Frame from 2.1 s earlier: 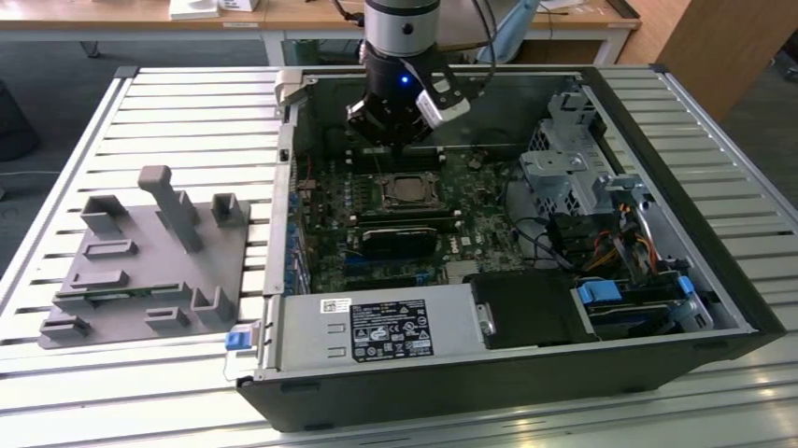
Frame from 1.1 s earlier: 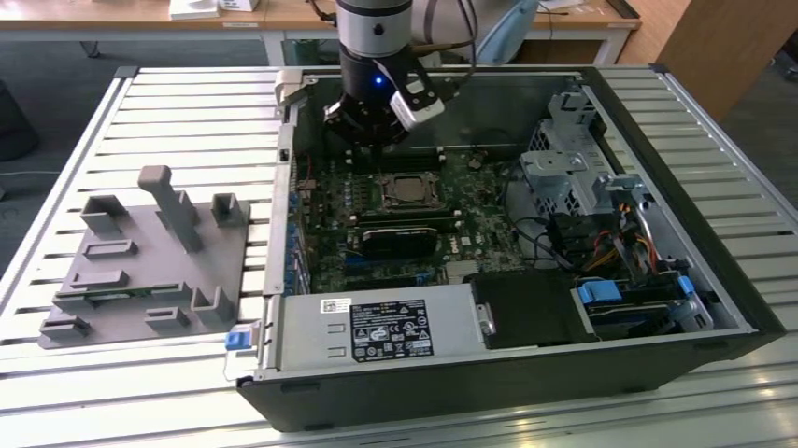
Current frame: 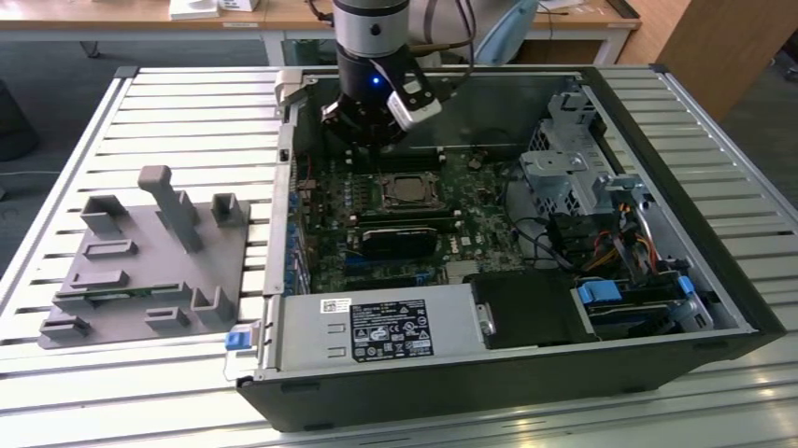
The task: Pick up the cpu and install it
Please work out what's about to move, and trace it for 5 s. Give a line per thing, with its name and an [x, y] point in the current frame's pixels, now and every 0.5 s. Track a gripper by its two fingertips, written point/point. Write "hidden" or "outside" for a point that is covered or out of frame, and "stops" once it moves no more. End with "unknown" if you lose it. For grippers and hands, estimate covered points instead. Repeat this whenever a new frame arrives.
gripper: [373, 180]/[373, 180] [370, 180]/[370, 180] [368, 176]/[368, 176] [365, 172]/[365, 172] [364, 169]/[363, 169] [364, 168]/[363, 168] [365, 167]/[365, 167] [370, 167]/[369, 167] [374, 167]/[374, 167] stops

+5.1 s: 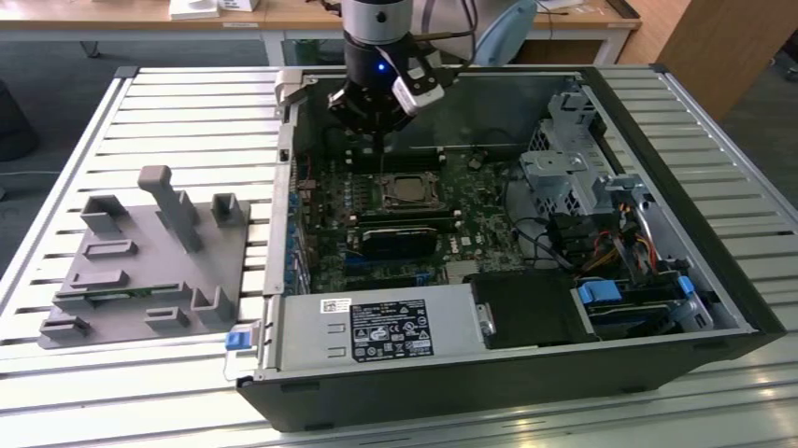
metal CPU socket lever: [383, 158] [394, 162] [403, 164] stops
gripper: [378, 166]/[377, 166] [380, 166]/[380, 166] [382, 165]/[382, 165] [382, 163]/[382, 163] [383, 166]/[383, 166] [386, 169]/[386, 169] [388, 170]/[387, 170] [393, 171]/[393, 171] stops

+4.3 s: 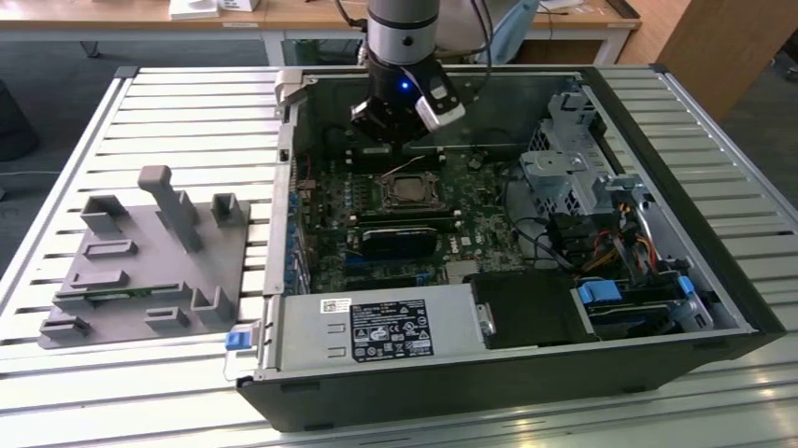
gripper: [395, 173]/[395, 173] [396, 173]/[396, 173] [399, 174]/[399, 174] [402, 175]/[401, 175] [402, 175]/[402, 175] [402, 175]/[402, 175] [403, 176]/[403, 176] [407, 177]/[406, 177] stops

